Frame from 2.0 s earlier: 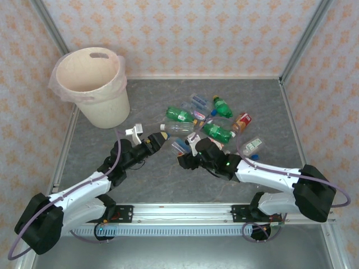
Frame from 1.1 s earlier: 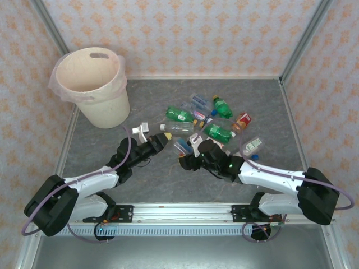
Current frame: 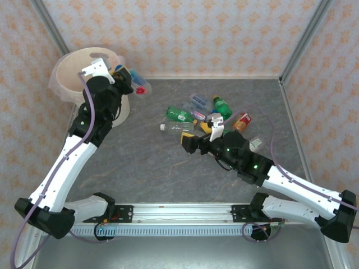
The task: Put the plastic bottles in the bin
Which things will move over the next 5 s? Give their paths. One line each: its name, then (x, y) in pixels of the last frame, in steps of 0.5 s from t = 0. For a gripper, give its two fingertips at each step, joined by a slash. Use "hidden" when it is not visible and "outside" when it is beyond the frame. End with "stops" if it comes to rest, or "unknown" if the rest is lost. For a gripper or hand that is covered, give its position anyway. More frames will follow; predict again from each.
red-capped clear bottle with blue label: (132, 80) (103, 62) (95, 57) hidden hidden hidden hidden hidden hidden hidden hidden
robot's left gripper: (119, 71)/(123, 69) (91, 52)/(96, 49) (81, 44)/(86, 42) (72, 50)/(96, 39) (73, 51)/(97, 40) (92, 68)/(112, 58) (132, 97)/(152, 92) (150, 121)/(168, 118) (150, 124)/(166, 121) stops
robot's right gripper: (183, 133)/(201, 125) (184, 124)/(202, 115) (183, 123)/(202, 113) (183, 124)/(201, 114) (183, 124)/(201, 114) (189, 124)/(208, 118) (199, 134)/(218, 134) (205, 138)/(223, 140) (203, 149)/(220, 150) (198, 153)/(215, 153) (196, 152)/(214, 151)

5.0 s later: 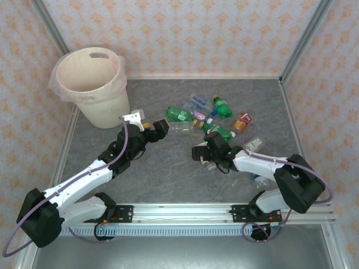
clear bottle with white and orange label: (205, 152) (204, 151) (203, 150) (202, 143) (202, 135) (194, 131) (188, 128) (188, 127) (176, 110) (141, 79) hidden
robot's left gripper: (148, 124)/(165, 120) (149, 125)/(166, 122) (154, 124)/(168, 120) (153, 124)/(168, 120) (155, 125)/(169, 120) (170, 120)/(181, 116) (177, 115)/(188, 111) (180, 113)/(187, 112) (170, 98)/(178, 97) (119, 61)/(130, 58) (84, 41)/(96, 36)
robot's right gripper: (196, 152)/(214, 151) (198, 152)/(212, 151) (198, 148)/(215, 147) (199, 157)/(215, 155) (199, 150)/(211, 149) (195, 141)/(208, 138) (185, 143)/(198, 137) (184, 142)/(198, 135) (182, 133)/(202, 126) (181, 127)/(200, 120) (176, 122)/(195, 114)

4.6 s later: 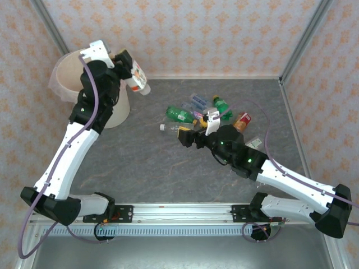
robot's left gripper: (112, 55)/(123, 51) (81, 40)/(92, 35) (70, 39)/(81, 33) (67, 46)/(78, 41) (65, 45)/(87, 34) (82, 47)/(104, 37) (119, 77)/(140, 70) (141, 114)/(159, 112) (149, 124)/(165, 123) stops
robot's right gripper: (181, 127)/(200, 120) (176, 122)/(194, 114) (174, 122)/(192, 113) (170, 124)/(189, 116) (170, 124)/(189, 116) (179, 120)/(199, 115) (209, 126)/(227, 131) (227, 145)/(240, 153) (235, 150)/(244, 159) (235, 152)/(242, 160) (237, 151)/(242, 156)

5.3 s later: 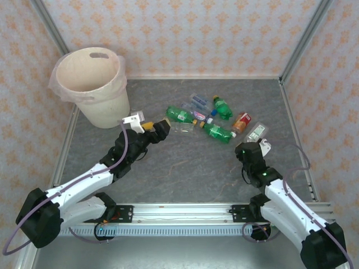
clear square bottle with white and green label: (255, 135) (228, 122) (202, 114) (187, 117) (182, 119) (173, 109) (144, 82) hidden hidden hidden hidden
robot's left gripper: (152, 123)/(167, 120) (163, 113)/(176, 111) (171, 109)/(184, 109) (179, 111)/(189, 113) (177, 105)/(183, 106) (171, 101)/(179, 102) (130, 69)/(143, 67) (90, 45)/(105, 39) (72, 43)/(85, 36) (82, 43)/(94, 38) (73, 47)/(94, 37)
robot's right gripper: (242, 146)/(247, 151) (236, 127)/(242, 130) (201, 131)/(208, 129) (187, 136)/(193, 132) (182, 137)/(188, 134) (178, 138)/(194, 129) (181, 131)/(199, 122) (181, 126)/(198, 116) (181, 125)/(198, 115) (178, 126)/(196, 117) (177, 127)/(194, 117)

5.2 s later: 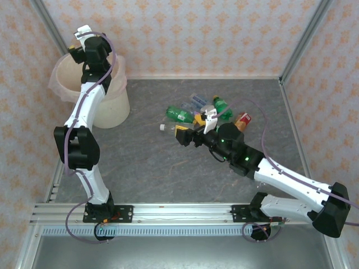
water bottle with blue cap and blue label: (259, 173) hidden hidden hidden hidden (259, 173) (252, 171) (244, 169) (238, 168) (232, 167) (228, 164)
robot's left gripper: (73, 47)/(95, 37) (84, 43)/(106, 32) (115, 70)/(136, 61) (144, 109)/(163, 106) (160, 125)/(177, 126) (161, 128)/(177, 129) stops
robot's right gripper: (177, 126)/(195, 117) (186, 121)/(205, 115) (210, 122)/(230, 127) (236, 132)/(251, 143) (247, 143)/(260, 157) (256, 147)/(268, 164) (248, 148)/(260, 165) (237, 146)/(249, 161) (234, 152)/(249, 165) (229, 158)/(243, 166) (220, 166)/(235, 175)

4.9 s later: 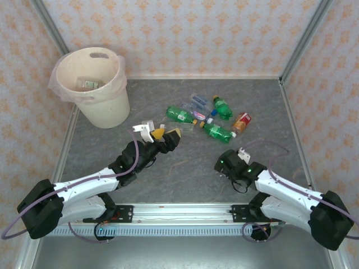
water bottle with blue cap and blue label: (228, 164) (227, 164) (223, 152) (200, 142) (192, 141) (191, 142) (182, 127) (151, 96) (111, 71) hidden hidden
robot's left gripper: (163, 129)/(178, 129) (163, 129)/(178, 129) (168, 122)/(182, 122) (176, 117)/(187, 116) (185, 119)/(193, 119) (190, 121)/(193, 121) (179, 106)/(184, 106) (139, 72)/(145, 71) (82, 48)/(89, 45) (61, 44)/(67, 40) (67, 45)/(73, 42)
robot's right gripper: (220, 165)/(236, 174) (222, 169)/(232, 174) (214, 154)/(225, 157) (193, 147)/(205, 144) (186, 150)/(197, 146) (185, 150)/(198, 145) (184, 144)/(205, 137) (188, 136)/(209, 130) (192, 135)/(213, 130) (193, 134)/(214, 128) (189, 136)/(210, 130)

